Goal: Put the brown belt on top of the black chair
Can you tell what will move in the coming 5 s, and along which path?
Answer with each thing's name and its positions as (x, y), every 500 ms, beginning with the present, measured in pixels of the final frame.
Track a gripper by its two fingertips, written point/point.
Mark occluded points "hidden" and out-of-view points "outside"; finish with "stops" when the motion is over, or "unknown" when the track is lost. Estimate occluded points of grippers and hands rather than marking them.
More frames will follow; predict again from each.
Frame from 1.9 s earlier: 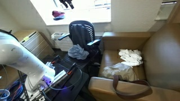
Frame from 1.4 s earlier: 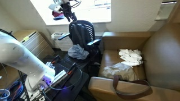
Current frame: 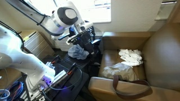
brown leather belt: (132, 88) (132, 88) (132, 88) (132, 88) (131, 88) (129, 90) (130, 89) (129, 85) (124, 75) (120, 65) (117, 37)
gripper: (95, 56)/(94, 52) (99, 69)/(100, 63) (107, 71)/(103, 63) (108, 90)/(104, 80) (113, 95)/(113, 83) outside/(116, 95) outside/(117, 99) (121, 96)/(121, 95) (132, 65)/(132, 65) (130, 59)/(130, 59) (134, 18)/(134, 18)

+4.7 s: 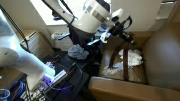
brown leather belt: (120, 56) (115, 23) (112, 21) (98, 14) (91, 9) (83, 6) (85, 7) (87, 9) (83, 11) (87, 16) (87, 18)
gripper: (134, 45)/(134, 44) (129, 1)/(129, 1) outside outside outside outside outside outside outside outside outside

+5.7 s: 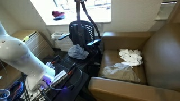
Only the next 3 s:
brown leather belt: (86, 21) (86, 25) (86, 28) (84, 30) (83, 31) (83, 33) (89, 35)
gripper: (87, 1)/(87, 1) (92, 7)/(92, 7) (84, 14)/(84, 14) (78, 17)/(78, 17) (81, 17)/(80, 19) (81, 17)/(77, 21) (79, 15)/(72, 19)

